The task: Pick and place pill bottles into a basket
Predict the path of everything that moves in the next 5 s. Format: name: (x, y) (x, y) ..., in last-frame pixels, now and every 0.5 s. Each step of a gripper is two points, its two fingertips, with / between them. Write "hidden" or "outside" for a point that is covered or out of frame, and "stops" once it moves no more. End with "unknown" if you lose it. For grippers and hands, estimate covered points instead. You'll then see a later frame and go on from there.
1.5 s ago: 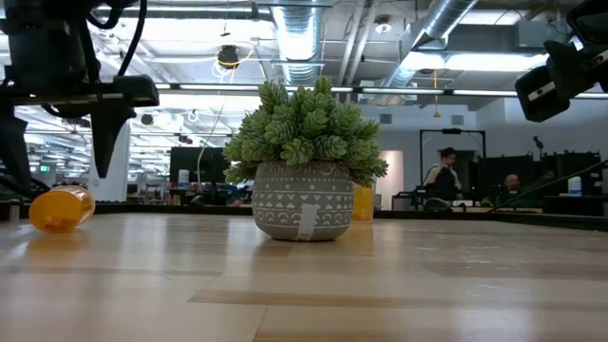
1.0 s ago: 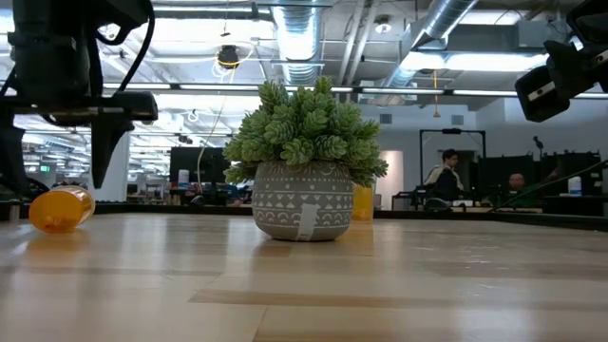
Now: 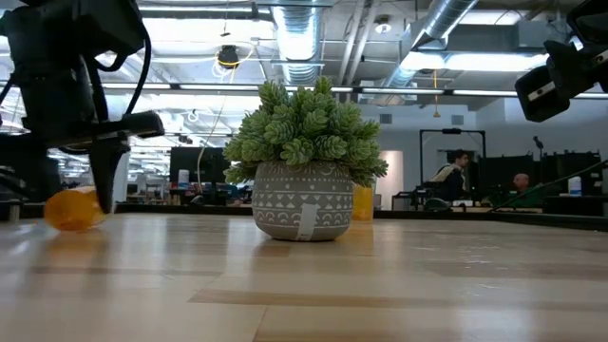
robot's left gripper: (72, 223)/(104, 216) (165, 195)/(185, 183) (244, 137)/(256, 128) (265, 129)/(274, 121) (314, 132)/(323, 128) (306, 149)/(316, 146) (293, 158)/(302, 154) (278, 165)/(288, 162) (278, 169)/(292, 164) (293, 170)/(308, 164) (292, 130)/(306, 123)

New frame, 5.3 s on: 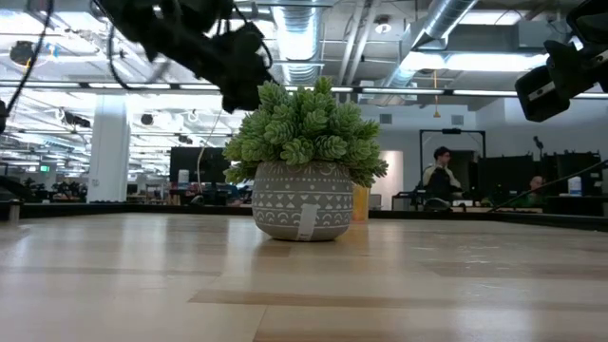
orange pill bottle: hidden hidden hidden hidden hidden hidden hidden hidden (62, 166) (237, 110) (253, 112)
plant in patterned gray pot: (305, 161) (305, 161) (305, 161) (305, 161) (305, 161) (305, 161) (305, 161) (305, 161) (307, 161) (318, 161) (325, 162)
robot's left gripper: (285, 110)/(292, 101) (190, 114)/(175, 103) (108, 115)/(71, 99) outside outside outside outside outside (108, 156)/(66, 135) (249, 103)/(254, 79) (265, 84)/(273, 65)

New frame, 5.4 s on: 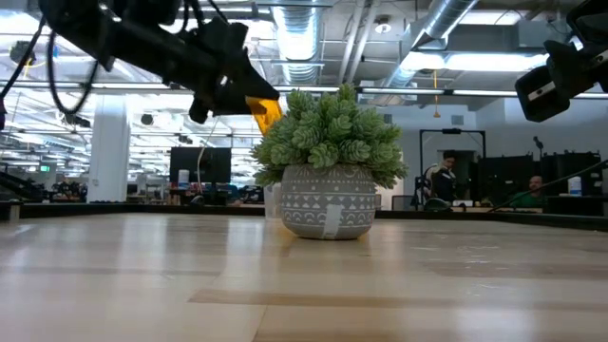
orange pill bottle: (266, 113) (272, 120) (275, 144) (279, 168) (280, 178) (280, 179) hidden hidden hidden hidden hidden
robot's left gripper: (268, 108)/(279, 96) (273, 113)/(283, 104) (283, 135)/(293, 129) (277, 162)/(288, 159) (278, 171)/(289, 167) (284, 162)/(297, 156) (285, 161)/(300, 151) (278, 116)/(285, 105) (233, 94)/(235, 76) (215, 72)/(210, 46) (191, 63)/(177, 30)

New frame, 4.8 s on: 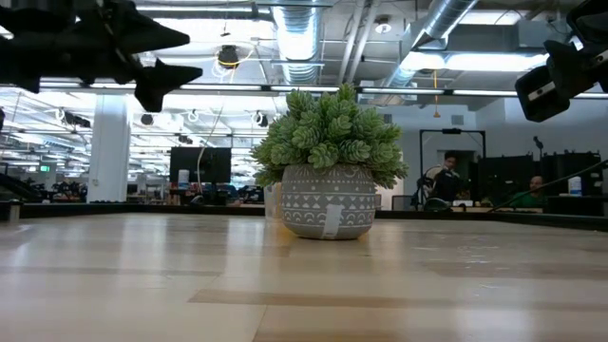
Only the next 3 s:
robot's left gripper: (202, 66)/(191, 36) (180, 57)/(162, 22) (156, 53)/(127, 19) (155, 77)/(128, 49) (158, 87)/(135, 66) (160, 91)/(140, 72) (160, 91)/(140, 72)

